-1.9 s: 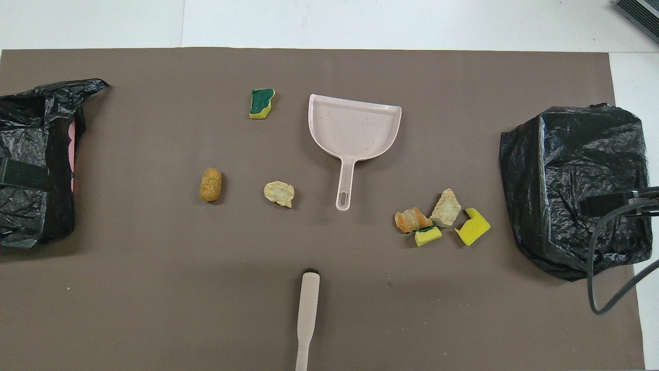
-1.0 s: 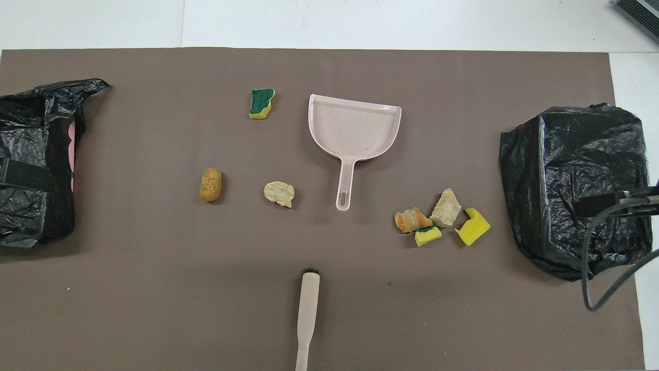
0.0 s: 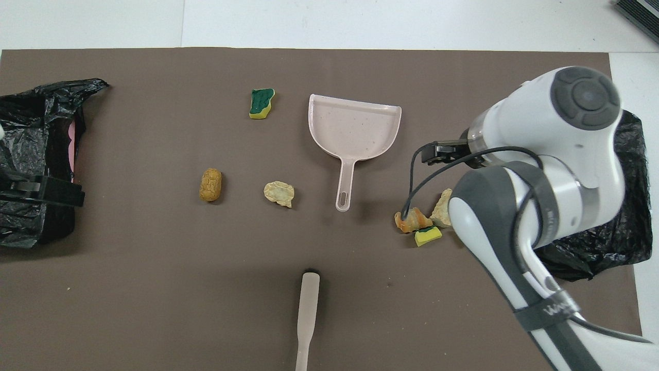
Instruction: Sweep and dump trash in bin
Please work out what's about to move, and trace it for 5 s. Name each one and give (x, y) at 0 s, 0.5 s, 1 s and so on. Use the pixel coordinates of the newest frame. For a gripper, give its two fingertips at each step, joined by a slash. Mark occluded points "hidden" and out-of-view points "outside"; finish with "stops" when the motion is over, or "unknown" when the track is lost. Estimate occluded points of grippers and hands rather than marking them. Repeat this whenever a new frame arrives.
pale pink dustpan: (353, 140) (353, 140) (353, 140) (352, 140) (344, 143) (342, 140) (355, 141) (358, 160) (346, 175) (340, 179) (333, 179)
beige hand brush: (306, 326) (306, 326) (306, 326) (306, 326) (306, 326) (306, 326) (306, 326) (307, 327) (288, 306) (232, 266) (178, 230)
robot's left gripper: (79, 199)/(15, 193) (168, 232)/(112, 223) (232, 276)/(182, 264) (274, 318)/(227, 305) (303, 359)/(260, 345) outside/(273, 369) outside/(280, 364) (306, 370)/(293, 368) (301, 354)/(289, 353) (237, 296)/(224, 297) (175, 251)/(163, 254)
robot's right gripper: (473, 160)/(429, 160) (422, 162)/(382, 159) (369, 174)/(332, 170) (361, 179)/(329, 176) (351, 185)/(338, 184) (362, 178)/(350, 182) (400, 169)/(391, 178) (409, 172)/(405, 183) (388, 187)/(385, 199) (396, 181)/(393, 194) (387, 181)/(384, 193)

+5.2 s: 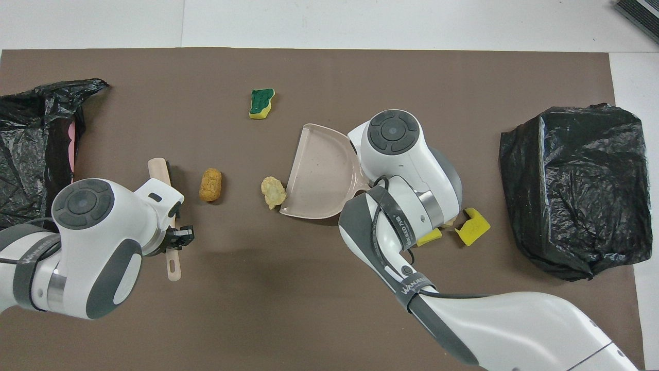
beige hand brush: (166, 220) (208, 221) (266, 224) (280, 204) (220, 155) (198, 108) (212, 111) (231, 124) (256, 153) (287, 186) (268, 178)
green and yellow sponge piece: (262, 103) (262, 103) (262, 103) (262, 103) (262, 103) (262, 103) (262, 103) (270, 107) (290, 132) hidden (318, 159)
brown nugget: (210, 184) (225, 182) (285, 181) (298, 177) (298, 175) (298, 175) (297, 174) (297, 174) (297, 173) hidden (297, 184)
pale oval bread piece: (273, 192) (269, 185) (303, 183) (314, 181) (315, 180) (315, 180) (314, 179) (314, 179) (315, 178) (320, 187) (319, 186)
robot's left gripper: (178, 244)/(166, 247) (220, 246)/(209, 247) (276, 252)/(265, 252) (288, 233)/(277, 233) (220, 185)/(209, 182) (195, 138)/(184, 135) (210, 137)/(200, 134) (224, 149)/(214, 145) (244, 177)/(234, 171) (279, 204)/(270, 198) (265, 196)/(254, 191)

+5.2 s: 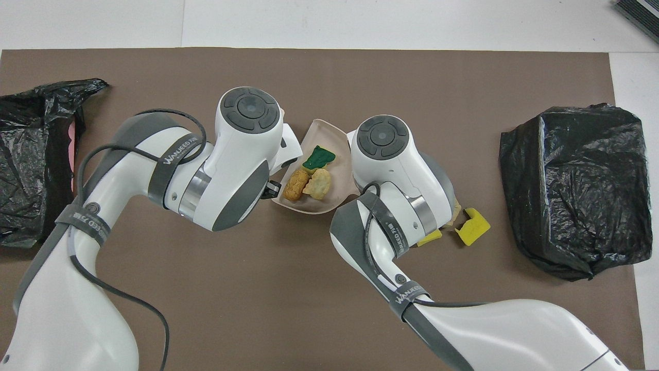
pale pink dustpan: (328, 177) (355, 151) (465, 120) (588, 141) (615, 160) (628, 167) (637, 168) (624, 161) (543, 117) (456, 102) (374, 100)
beige hand brush: (258, 173) (207, 180) (244, 253) (301, 318) (307, 332) stops
green and yellow sponge piece: (318, 159) (346, 134) (453, 104) (572, 125) (597, 149) (596, 164) (574, 170) (564, 172) stops
brown nugget: (297, 184) (323, 160) (429, 132) (553, 159) (581, 190) (577, 216) (564, 225) (565, 225) hidden hidden (565, 225)
pale oval bread piece: (318, 184) (345, 160) (453, 132) (578, 157) (611, 177) (604, 194) (582, 199) hidden hidden hidden (581, 198)
robot's left gripper: (251, 193)/(240, 189) (209, 212)/(196, 210) (249, 281)/(236, 282) (311, 358)/(299, 358) outside outside (319, 364)/(286, 367) (304, 300)/(262, 303) (232, 200)/(182, 198) (127, 157)/(64, 152) (61, 158)/outside
robot's right gripper: (377, 192)/(372, 203) (409, 172)/(403, 183) (523, 145)/(517, 157) (658, 157)/(655, 170) outside outside outside outside (627, 138)/(617, 155) (469, 155)/(455, 162) (386, 149)/(372, 151)

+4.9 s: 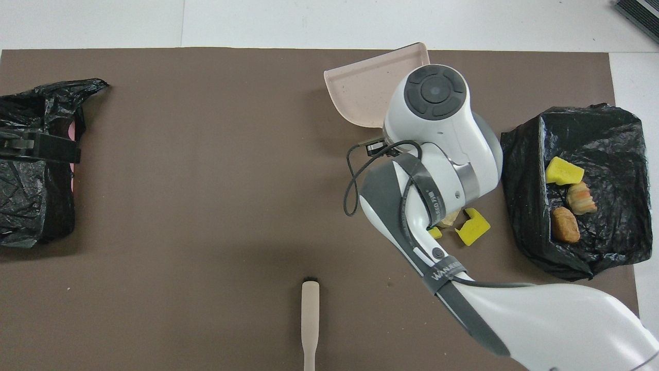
pale pink dustpan: (385, 98) (329, 113) (316, 122) stops
robot's left gripper: (71, 155)/(6, 151) (34, 172)/outside (35, 180)/outside (36, 180)/outside (44, 172)/outside (90, 150)/(32, 140) (190, 127)/(141, 120) (279, 126)/(237, 123) (323, 141)/(284, 140) (332, 143)/(299, 143) (329, 151)/(305, 151)
robot's right gripper: (400, 148)/(386, 151) (323, 160)/(310, 159) (320, 176)/(307, 174) (335, 168)/(303, 165) (381, 150)/(339, 147) (485, 134)/(438, 135) (599, 138)/(542, 130) (654, 163)/(591, 152) (655, 185)/(595, 175) (648, 184)/(587, 180) (588, 198)/(533, 199)

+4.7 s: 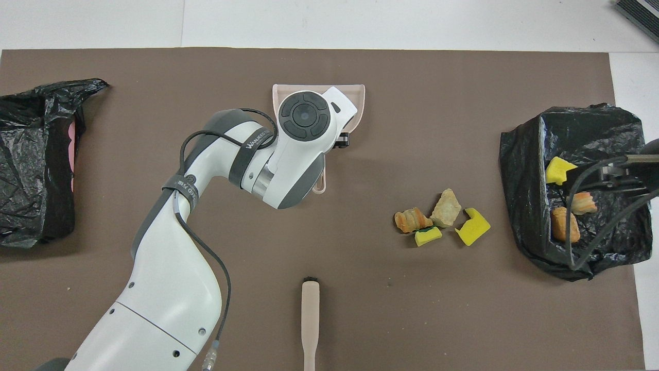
pale pink dustpan: (318, 127) (318, 126) (310, 117) (287, 121) (269, 140) (267, 157) (264, 171) (262, 181) (264, 190) (265, 192) (278, 197)
beige hand brush: (310, 335) (310, 335) (310, 335) (310, 335) (310, 335) (310, 335) (310, 335) (310, 335) (309, 335) (317, 318) (393, 273)
robot's left gripper: (330, 144)/(303, 144) (329, 153)/(308, 153) (313, 147)/(300, 144) (267, 145)/(256, 137) (237, 152)/(231, 140) (232, 163)/(230, 150) (221, 176)/(220, 163) (218, 185)/(218, 172) (221, 194)/(221, 181) (221, 194)/(221, 182) (236, 201)/(236, 188)
robot's right gripper: (628, 191)/(570, 188) (563, 209)/(513, 210) (541, 228)/(493, 231) (506, 253)/(460, 257) (455, 290)/(409, 294) (350, 341)/(307, 339) (328, 353)/(289, 348) (324, 368)/(289, 363) outside/(299, 370) (307, 353)/(296, 350) (388, 306)/(377, 305)

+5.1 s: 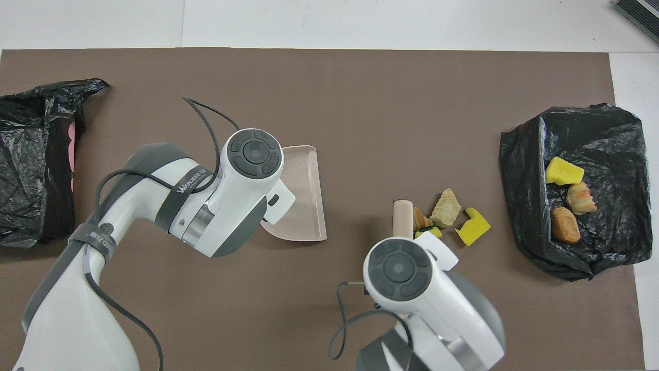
pale pink dustpan: (280, 198) (293, 204) (306, 220) (315, 228) (308, 223) (296, 214) (280, 205) (273, 208) stops
beige hand brush: (404, 267) (483, 238) (479, 245) (419, 250) (369, 252) (372, 255) (395, 262) (385, 263) (345, 264) (310, 260) (303, 258)
orange striped bread piece: (412, 220) (412, 220) (412, 220) (367, 224) hidden (284, 202) (275, 200) (269, 206) stops
pale triangular bread piece: (446, 208) (446, 208) (446, 208) (392, 207) (339, 198) (305, 188) (289, 180) (284, 182) stops
small yellow sponge piece: (427, 236) (427, 236) (427, 236) (383, 247) hidden (288, 233) (279, 230) (272, 233) stops
notched yellow sponge piece: (473, 228) (473, 228) (471, 232) (407, 234) (350, 220) (331, 214) (340, 216) (339, 217) (323, 221) (299, 216) (295, 215)
robot's left gripper: (240, 203)/(239, 190) (254, 213)/(253, 200) (267, 230)/(265, 217) (274, 238)/(273, 226) (272, 237)/(271, 224) (255, 223)/(254, 210) (228, 207)/(227, 194) (228, 214)/(228, 202) stops
robot's right gripper: (408, 295)/(396, 294) (508, 255)/(496, 257) (514, 271)/(502, 273) (437, 272)/(427, 274) (362, 273)/(352, 273) (374, 270)/(364, 270) (404, 297)/(392, 299) (398, 283)/(387, 285) (350, 289)/(340, 290) (310, 286)/(299, 286) (308, 282)/(297, 281)

